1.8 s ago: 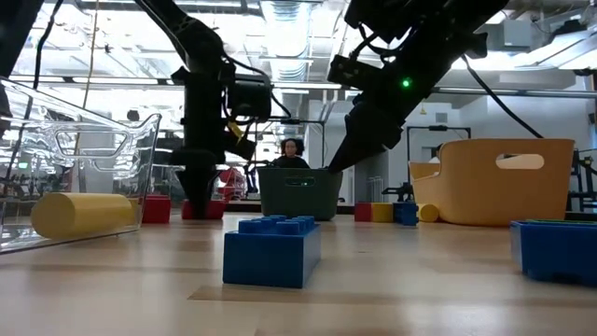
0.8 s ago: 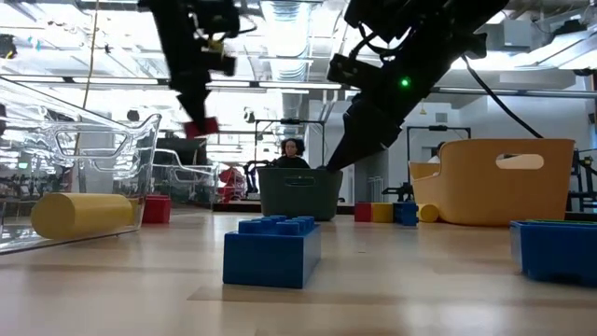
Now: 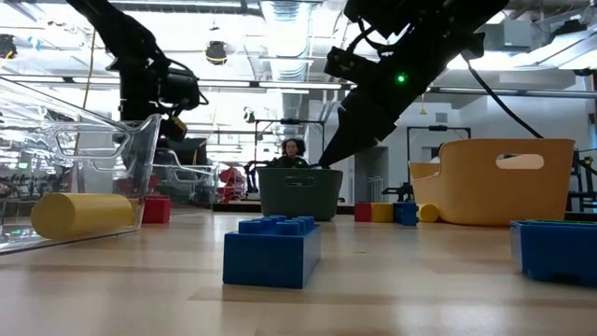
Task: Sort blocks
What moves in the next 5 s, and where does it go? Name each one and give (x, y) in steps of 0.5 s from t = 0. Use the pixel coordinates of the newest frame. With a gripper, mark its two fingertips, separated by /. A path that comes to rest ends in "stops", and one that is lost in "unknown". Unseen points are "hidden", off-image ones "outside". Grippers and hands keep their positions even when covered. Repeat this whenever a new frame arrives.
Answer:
red wedge block: (364, 212) (364, 212) (364, 212) (364, 212) (370, 213) (374, 213) (376, 213) (376, 213) (374, 214) stops
yellow cube: (382, 212) (382, 212) (382, 212) (382, 212) (394, 213) (397, 213) (397, 213) (398, 213) (401, 213) stops
robot's left gripper: (137, 184)/(141, 188) (167, 143)/(174, 149) (234, 71)/(241, 64) (243, 60)/(247, 52) (240, 65)/(243, 59) (239, 67)/(241, 61) (238, 68)/(240, 62) (235, 70)/(237, 64) (235, 71)/(236, 65) (232, 74)/(233, 69) (232, 75)/(233, 70)
robot's right gripper: (321, 162)/(328, 156) (329, 153)/(334, 147) (351, 153)/(356, 150) (351, 187)/(363, 184) (356, 211)/(370, 208) (362, 208)/(372, 205) (362, 201)/(369, 197) (374, 224)/(379, 217) (377, 213)/(377, 212) (373, 191)/(373, 191) (401, 193)/(371, 188)

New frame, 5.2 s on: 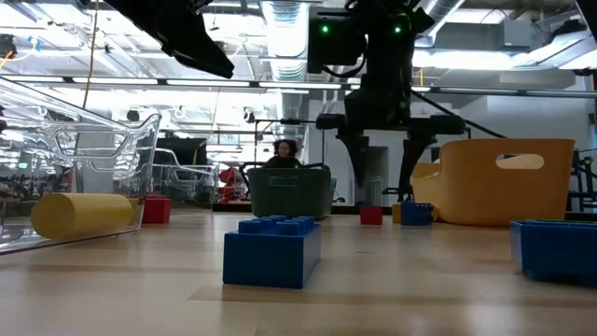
red wedge block: (371, 215) (371, 215) (371, 215) (373, 215) (333, 145) (304, 61) (285, 24) (286, 38) (271, 64) (186, 102) (162, 165)
robot's left gripper: (232, 75)/(233, 70) (232, 75)/(233, 69) (231, 76)/(232, 70) (231, 77)/(231, 71) (229, 80)/(226, 76) (259, 83)/(263, 81) (290, 84)/(297, 84) (300, 70)/(303, 70) (278, 95)/(280, 97) (163, 120)/(169, 121) (146, 178)/(155, 180)
robot's right gripper: (403, 192)/(363, 186) (395, 195)/(356, 191) (390, 220)/(358, 217) (387, 221)/(371, 220) (339, 150)/(326, 145) (296, 31)/(293, 34) (284, 12)/(283, 14) (282, 27)/(283, 29) (299, 36)/(298, 44) (337, 105)/(337, 117) (330, 95)/(329, 107)

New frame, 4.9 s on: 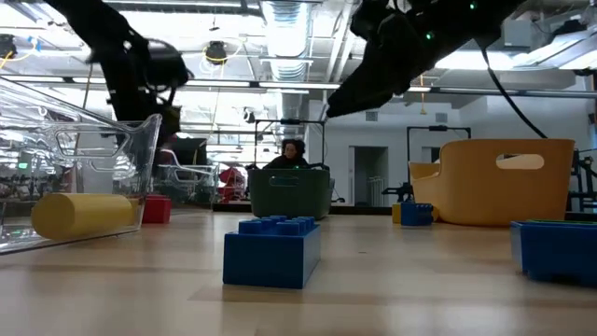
red wedge block: (156, 159) (185, 188) (190, 194) stops
green toy brick: (565, 239) (565, 239) (565, 239) (565, 239) (565, 239) (565, 239) (565, 239) (565, 239) (568, 239) (540, 209) (493, 165)
robot's left gripper: (148, 173)/(155, 175) (165, 150)/(176, 151) (203, 125)/(198, 123) (228, 127)/(220, 135) (235, 123)/(228, 132) (236, 122)/(228, 132) (230, 125)/(222, 134) (224, 128)/(216, 137) (219, 130)/(210, 139) (219, 130)/(210, 139) (228, 126)/(222, 135)
robot's right gripper: (328, 102)/(328, 113) (334, 97)/(333, 109) (331, 100)/(332, 110) (413, 143)/(397, 148) (525, 91)/(450, 120) outside/(504, 186) outside/(497, 207) outside/(482, 223) outside/(518, 233) outside/(546, 234) (471, 115)/(454, 110)

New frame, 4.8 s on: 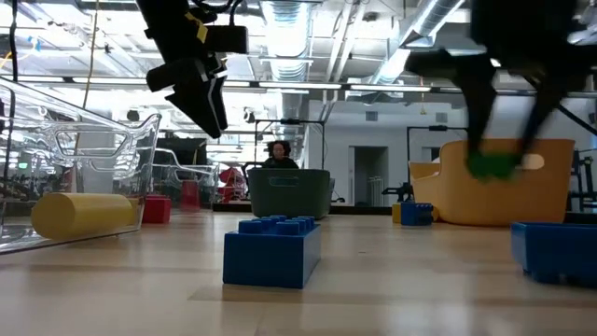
robot's left gripper: (226, 128)/(219, 136) (246, 117)/(243, 125) (302, 59)/(308, 61) (307, 44)/(311, 42) (317, 38)/(317, 36) (295, 84)/(298, 89) (287, 95)/(290, 101) (284, 101)/(288, 106) (285, 101)/(289, 107) (280, 95)/(284, 99) (274, 103)/(278, 108)
robot's right gripper: (518, 166)/(486, 161) (458, 106)/(459, 102) (443, 161)/(450, 162) (441, 182)/(450, 183) (435, 110)/(442, 112) (547, 46)/(504, 63) outside outside outside outside outside

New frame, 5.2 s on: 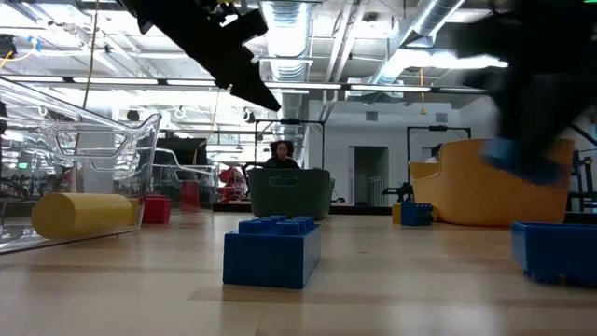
blue toy brick: (522, 162) (428, 160) (334, 157) hidden hidden hidden hidden hidden hidden hidden hidden
robot's left gripper: (275, 103)/(279, 107) (260, 76)/(260, 77) (217, 90)/(215, 93) (222, 75)/(223, 70) (228, 73)/(230, 67) (229, 69)/(231, 63) (231, 65)/(234, 59) (231, 62)/(235, 58) (231, 53)/(236, 50) (223, 48)/(230, 50) (218, 46)/(227, 47)
robot's right gripper: (525, 170)/(508, 165) (330, 113)/(333, 113) (290, 131)/(294, 131) (291, 171)/(297, 171) (288, 162)/(298, 162) (280, 124)/(289, 123) (296, 65)/(304, 74) (378, 63)/(374, 75) (400, 15)/(385, 41) (415, 16)/(390, 53) (509, 127)/(458, 156)

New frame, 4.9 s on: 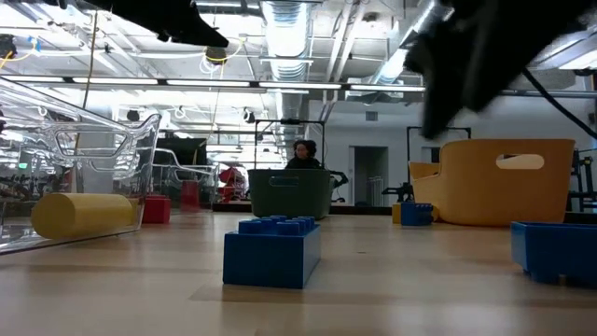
large blue toy brick: (563, 253) (563, 253) (559, 251) (520, 243) (440, 228) (422, 225) (419, 224) (354, 175) (298, 127) hidden hidden
robot's left gripper: (219, 42)/(227, 44) (217, 48)/(225, 50) (204, 41)/(212, 41) (201, 44)/(208, 45) (194, 42)/(190, 37) (194, 41)/(190, 31) (194, 42)/(190, 32) (203, 51)/(200, 42) (211, 73)/(210, 67) (217, 74)/(218, 67) (210, 79)/(210, 73)
robot's right gripper: (479, 104)/(434, 132) outside/(530, 182) outside/(498, 175) (458, 208)/(424, 190) (380, 122)/(369, 121) (420, 200)/(407, 194) (429, 234)/(416, 225) (337, 171)/(336, 169) (299, 157)/(303, 157) (297, 175)/(302, 176) (329, 138)/(331, 139)

